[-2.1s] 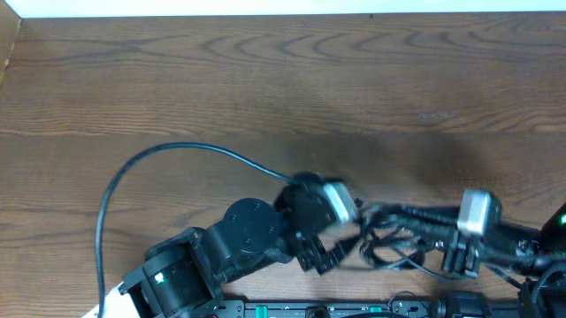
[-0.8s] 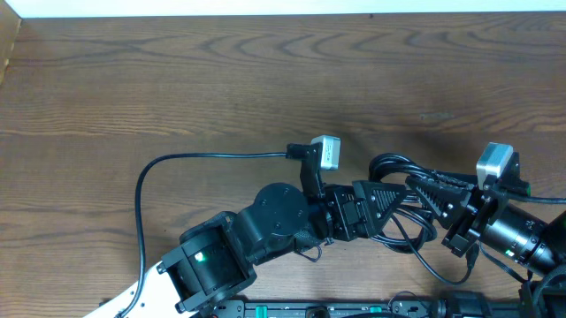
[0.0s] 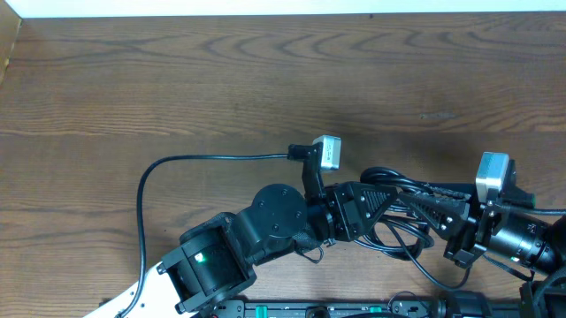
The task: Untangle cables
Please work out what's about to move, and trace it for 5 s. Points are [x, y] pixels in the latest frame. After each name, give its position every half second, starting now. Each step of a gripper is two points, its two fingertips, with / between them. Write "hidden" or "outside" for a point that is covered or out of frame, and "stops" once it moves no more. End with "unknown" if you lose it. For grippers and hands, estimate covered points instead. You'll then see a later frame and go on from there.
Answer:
tangled black cables: [398, 219] [393, 219] [373, 221] [371, 222] [374, 221] [375, 217] [372, 215] [371, 216] [384, 220] [395, 230] [406, 238]
robot's left gripper: [387, 192]/[395, 192] [390, 193]/[391, 194] [360, 201]/[362, 202] [363, 200]/[364, 201] [371, 206]/[372, 206] [367, 200]/[369, 201] [359, 201]/[361, 201] [359, 201]/[361, 202] [375, 206]/[376, 207] [393, 219]/[394, 220] [404, 234]/[406, 235]
robot's right gripper: [403, 192]/[403, 192] [401, 196]/[403, 191] [393, 217]/[416, 177] [391, 226]/[415, 181] [404, 201]/[404, 201] [415, 190]/[415, 190] [430, 183]/[450, 170] [407, 197]/[429, 172] [408, 194]/[433, 167] [412, 190]/[442, 163] [408, 190]/[455, 148]

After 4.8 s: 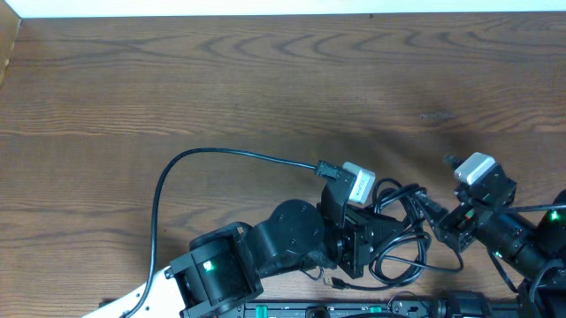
tangled black cables: [401, 237] [414, 240] [389, 263] [373, 228] [365, 208] [371, 212] [398, 250] [404, 244] [402, 223] [411, 195] [411, 182]
robot's left gripper: [400, 227]/[402, 228] [411, 242]/[412, 243] [401, 255]/[402, 256] [378, 231]/[380, 232] [369, 213]/[370, 214] [372, 207]/[374, 208] [409, 250]/[410, 252] [412, 245]/[413, 248] [335, 183]/[377, 207] [336, 189]/[380, 210] [349, 201]/[391, 223]
robot's right gripper: [411, 190]/[445, 160] [425, 175]/[481, 145] [482, 163]/[549, 165] [438, 174]/[496, 157] [396, 212]/[436, 171] [386, 239]/[414, 185] [387, 233]/[410, 181] [400, 205]/[400, 205] [415, 187]/[415, 187] [439, 165]/[439, 165] [446, 144]/[446, 144]

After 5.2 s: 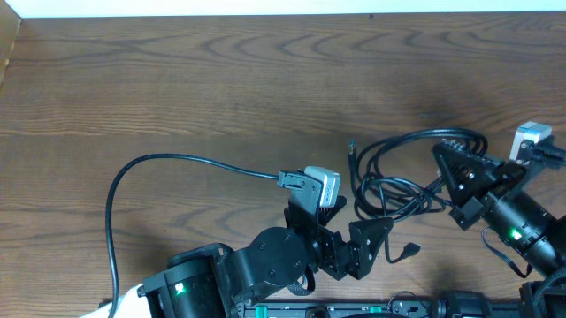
tangled black cables: [409, 180] [406, 189] [407, 192] [393, 182] [388, 186] [386, 187] [404, 196] [407, 192] [413, 192] stops
robot's left gripper: [349, 201]/[391, 223] [365, 210]/[372, 213] [367, 211]/[370, 212] [362, 209]/[364, 211] [348, 203]/[351, 206] [356, 211]/[359, 214] [385, 235]/[387, 238] [392, 241]/[393, 245] [392, 216]/[404, 239] [342, 181]/[377, 204] [367, 199]/[400, 230]
robot's right gripper: [437, 147]/[437, 147] [428, 154]/[428, 154] [435, 167]/[435, 167] [422, 181]/[464, 184] [392, 221]/[428, 186] [389, 233]/[415, 186] [398, 215]/[423, 179] [392, 225]/[414, 185] [402, 206]/[403, 206] [415, 195]/[415, 194] [410, 199]/[410, 199]

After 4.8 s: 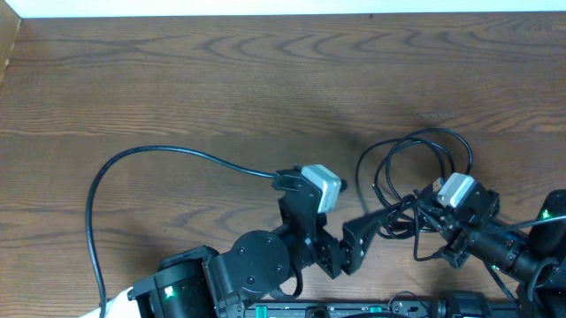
tangled black cables: [417, 187] [410, 191] [406, 197] [408, 196] [419, 192] [434, 177] [430, 176] [406, 196] [393, 211] [397, 221] [399, 221]
robot's left gripper: [352, 188]/[387, 215] [386, 206]/[414, 234] [398, 214]/[401, 216] [384, 204]/[386, 206] [374, 203]/[376, 205] [359, 216]/[362, 218] [338, 211]/[361, 230] [310, 190]/[341, 209] [361, 213]/[386, 231] [379, 234]/[399, 250] [399, 248]/[417, 262]
robot's right gripper: [412, 198]/[413, 197] [409, 201]/[409, 200] [409, 203]/[409, 202] [411, 202]/[411, 202] [425, 188]/[425, 188] [438, 170]/[438, 170] [442, 165]/[443, 165] [403, 205]/[403, 205] [396, 216]/[396, 216] [396, 215]/[396, 215] [400, 205]/[400, 204]

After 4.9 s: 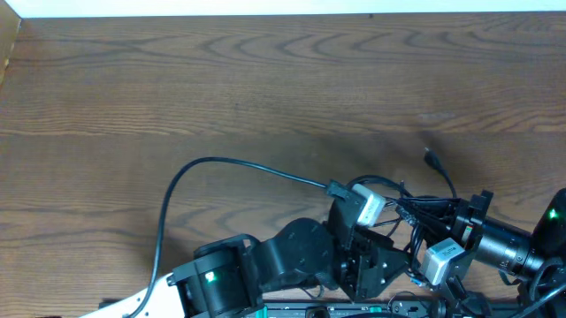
tangled black cables: [400, 221] [398, 221] [401, 215] [403, 203] [404, 188] [400, 192] [398, 201] [400, 206] [399, 210] stops
robot's left gripper: [396, 247]/[414, 261] [404, 250]/[422, 263] [427, 253]/[428, 254] [390, 226]/[392, 226] [365, 210]/[382, 215] [378, 219]/[398, 217] [391, 228]/[406, 218] [401, 245]/[412, 239] [411, 245]/[423, 239] [426, 247]/[430, 245] [419, 232]/[420, 232]
robot's right gripper: [399, 205]/[399, 205] [401, 200]/[401, 200] [408, 188]/[408, 187] [420, 174]/[420, 174] [424, 166]/[425, 165] [418, 167]/[418, 167] [411, 176]/[411, 176] [408, 181]/[408, 181] [405, 186]/[405, 186] [405, 188]/[405, 187] [408, 181]/[408, 180]

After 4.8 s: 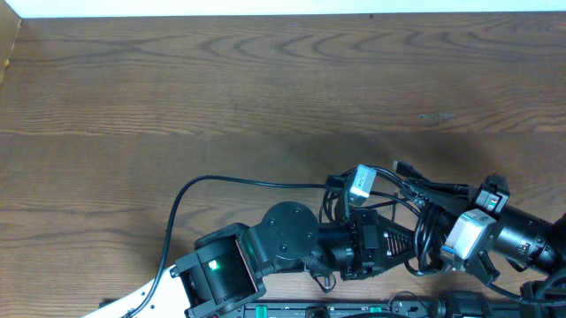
tangled black cables: [396, 216] [397, 206] [397, 197] [395, 191] [392, 189] [395, 188] [402, 188] [396, 212] [387, 235] [389, 223] [392, 224]
robot's left gripper: [427, 245]/[428, 245] [395, 215]/[397, 215] [357, 174]/[359, 174] [326, 156]/[328, 156] [303, 144]/[305, 145] [258, 148]/[302, 163] [259, 157]/[305, 174] [300, 175]/[334, 229] [346, 182]/[371, 235] [372, 203]/[389, 245] [383, 214]/[399, 254]
robot's right gripper: [405, 187]/[405, 187] [414, 174]/[414, 174] [411, 192]/[411, 192] [407, 202]/[407, 202] [405, 203]/[405, 203] [416, 188]/[416, 188] [432, 173]/[432, 173] [402, 209]/[402, 208] [397, 216]/[397, 215] [402, 207]/[402, 205] [402, 207]/[402, 206]

